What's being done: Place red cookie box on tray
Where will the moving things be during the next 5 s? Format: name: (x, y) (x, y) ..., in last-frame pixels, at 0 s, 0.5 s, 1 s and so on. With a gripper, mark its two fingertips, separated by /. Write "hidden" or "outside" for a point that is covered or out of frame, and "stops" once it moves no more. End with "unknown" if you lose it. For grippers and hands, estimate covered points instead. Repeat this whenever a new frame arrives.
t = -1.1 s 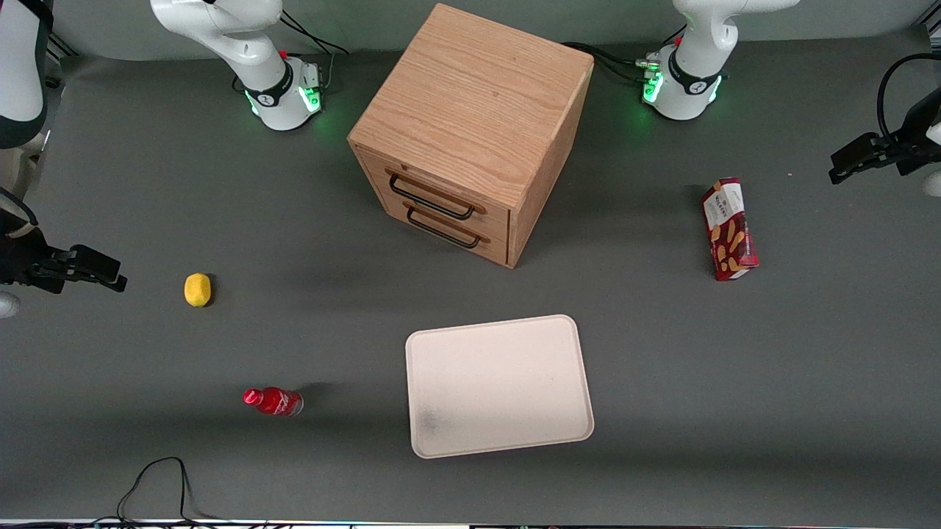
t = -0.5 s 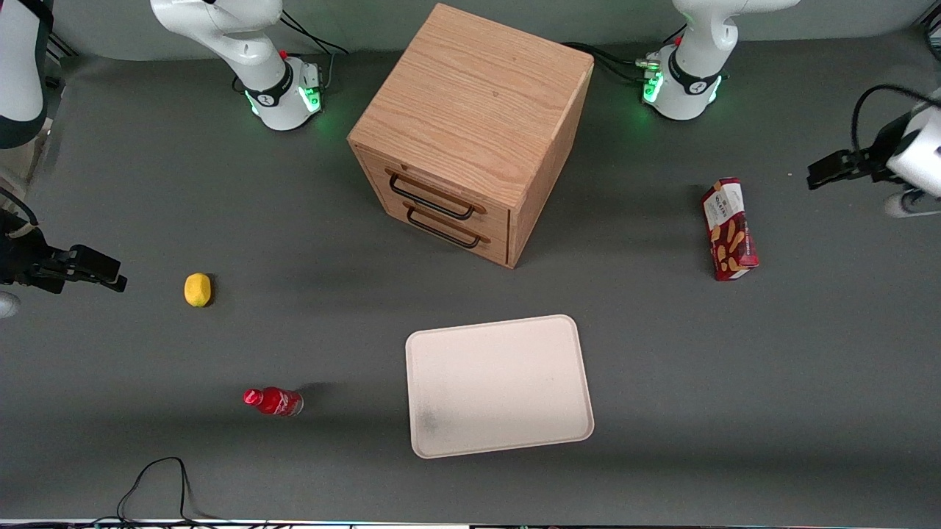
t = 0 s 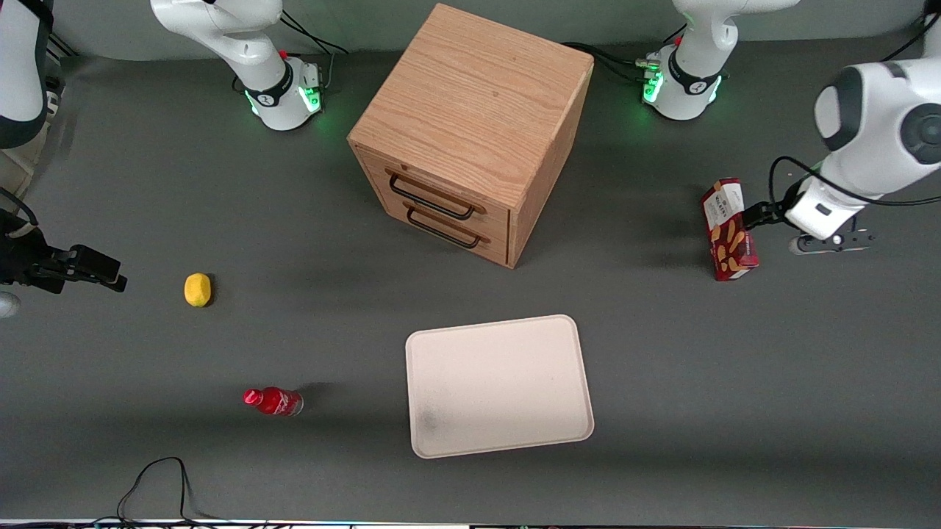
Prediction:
red cookie box: (729, 229) (729, 229) (730, 229) (737, 235) (708, 272) (651, 318) (587, 356) (566, 360) stops
gripper: (749, 225)/(795, 220) (718, 235)/(757, 232) (723, 235)/(738, 235) (738, 240)/(741, 240) (757, 259)/(760, 259) (657, 328)/(660, 327) (592, 365)/(595, 364) (567, 367)/(569, 366) (556, 372)/(579, 371) (562, 363)/(608, 359) (671, 309)/(728, 303)

